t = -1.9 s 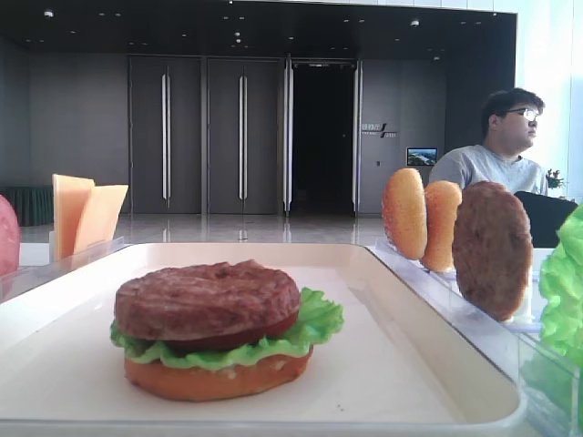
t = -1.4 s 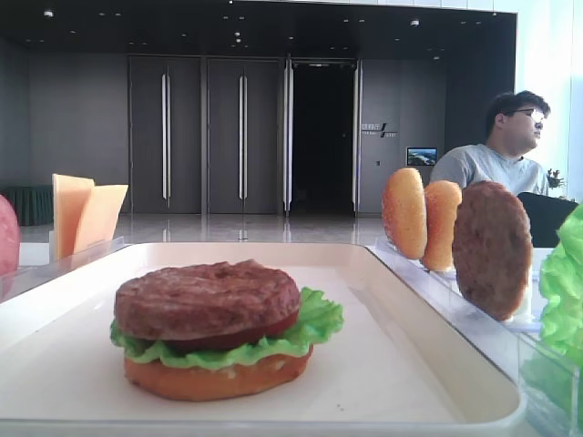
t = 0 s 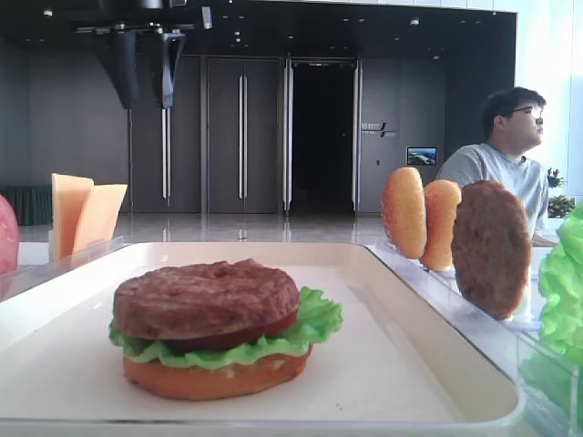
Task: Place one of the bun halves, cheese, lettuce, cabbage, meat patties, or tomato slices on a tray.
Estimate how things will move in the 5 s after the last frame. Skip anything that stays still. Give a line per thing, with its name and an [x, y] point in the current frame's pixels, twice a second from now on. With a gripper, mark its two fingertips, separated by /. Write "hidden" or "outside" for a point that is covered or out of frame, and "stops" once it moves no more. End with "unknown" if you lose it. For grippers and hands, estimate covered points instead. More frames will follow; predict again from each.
yellow cheese slice: [98, 221] [98, 221] [98, 221] [98, 221] [98, 221] [98, 221] [98, 221] [98, 221] [100, 210] [104, 176] [108, 142]
robot's left gripper: [162, 128]/[190, 128] [137, 151]/[168, 154] [107, 176]/[139, 182] [92, 197]/[125, 202] [94, 199]/[126, 203] [102, 180]/[134, 184] [120, 181]/[152, 182] [123, 204]/[154, 206] [119, 216]/[149, 219] [127, 221]/[138, 222] [135, 161]/[138, 161]

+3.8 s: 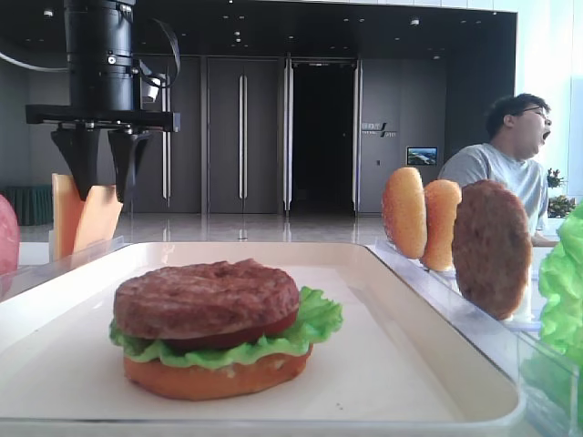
yellow cheese slice: [98, 221] [103, 187] [107, 153] [64, 83] [2, 15] hidden [74, 52] [144, 119] [183, 206] [192, 244] [195, 245]
robot's left gripper: [121, 215]/[151, 218] [120, 219]/[147, 222] [129, 207]/[132, 207] [121, 62]/[124, 62] outside outside [190, 13]/[194, 8] [201, 125]/[204, 119] [226, 212]/[230, 207] [226, 242]/[231, 233] [218, 254]/[268, 167]

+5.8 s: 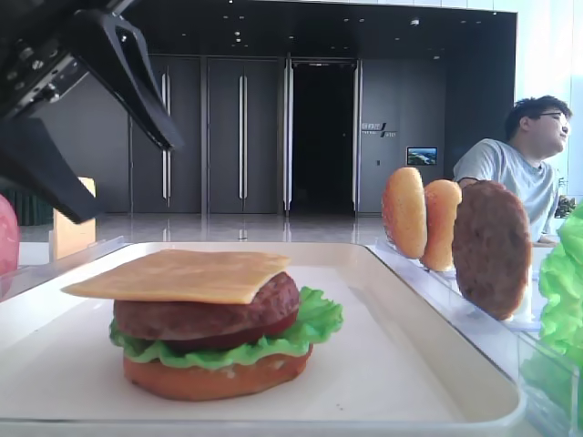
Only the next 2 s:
robot's left gripper: [147, 234]/[219, 177] outside outside stops

